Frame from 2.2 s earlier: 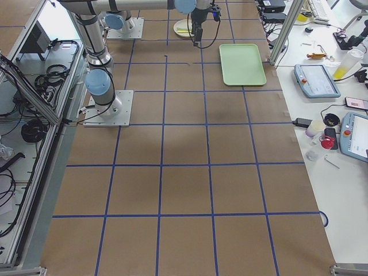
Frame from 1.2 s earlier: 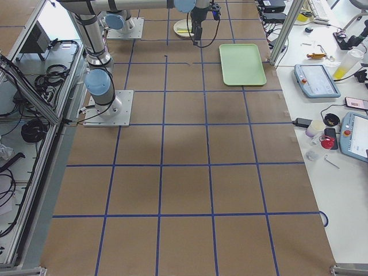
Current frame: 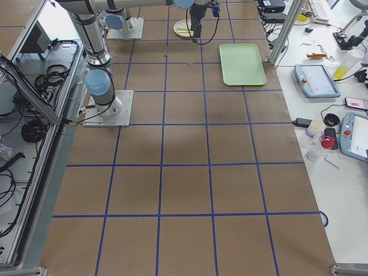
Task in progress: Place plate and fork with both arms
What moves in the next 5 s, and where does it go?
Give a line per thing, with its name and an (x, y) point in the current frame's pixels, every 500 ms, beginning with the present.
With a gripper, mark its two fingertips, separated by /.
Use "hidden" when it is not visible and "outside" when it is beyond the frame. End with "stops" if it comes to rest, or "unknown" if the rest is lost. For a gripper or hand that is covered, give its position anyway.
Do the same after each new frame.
robot's left gripper: outside/(197, 3) outside/(197, 3) outside/(196, 2) outside outside (185, 2)/(188, 8) (184, 10)/(186, 16) (183, 15)/(185, 20) (182, 18)/(183, 22) (183, 21)/(183, 23) (185, 21)/(185, 21)

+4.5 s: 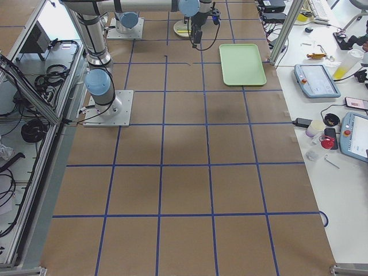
white round plate: (187, 28) (189, 27) (192, 26) (197, 23) (208, 27) (220, 35) (229, 43) (238, 52) (242, 57) (240, 59) (240, 60)
yellow plastic fork: (187, 31) (189, 30) (192, 29) (197, 27) (208, 32) (220, 39) (229, 48) (238, 56) (242, 62) (240, 63) (240, 64)
pale green spoon: (186, 28) (188, 27) (191, 26) (195, 24) (206, 28) (218, 36) (226, 44) (235, 53) (240, 59) (237, 60) (237, 61)
robot's left gripper: (183, 21)/(183, 23) (185, 21)/(185, 21) (188, 16)/(188, 17) (192, 16)/(192, 16) (202, 18)/(203, 19) (215, 28)/(215, 28) (229, 37)/(229, 37) (235, 46)/(236, 46) (235, 51)/(235, 51) (234, 52)/(234, 52) (234, 49)/(235, 50)

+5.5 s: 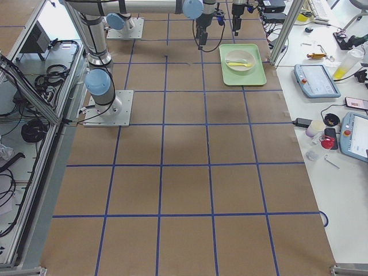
robot's left gripper: (232, 31)/(234, 35) (219, 10)/(220, 17) outside/(212, 5) (208, 1)/(208, 7) (205, 2)/(205, 9) (204, 3)/(204, 9) stops
robot's right gripper: (198, 39)/(200, 50) (213, 46)/(215, 56) (224, 49)/(225, 60) (231, 52)/(231, 62) (237, 55)/(237, 62) (239, 56)/(238, 63) (238, 60)/(237, 65) (236, 60)/(235, 66) (236, 61)/(236, 67) stops

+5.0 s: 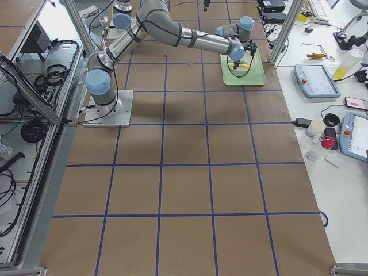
yellow plastic fork: (239, 65) (240, 61) (241, 59) (239, 65) (241, 70) (242, 75) (243, 78) stops
robot's left gripper: (203, 5)/(203, 12) (202, 6)/(203, 12) (202, 5)/(203, 12) (202, 5)/(203, 12) (201, 6)/(201, 12) (201, 6)/(201, 12) (200, 5)/(201, 12) outside/(201, 5) outside outside outside/(200, 1)
robot's right gripper: (235, 64)/(234, 68) (234, 64)/(234, 66) (237, 56)/(237, 59) (235, 64)/(235, 66) (232, 74)/(233, 77) (236, 77)/(236, 79) (238, 74)/(239, 80) (230, 61)/(233, 72) (215, 50)/(219, 60) (206, 40)/(208, 50) (203, 41)/(205, 51)

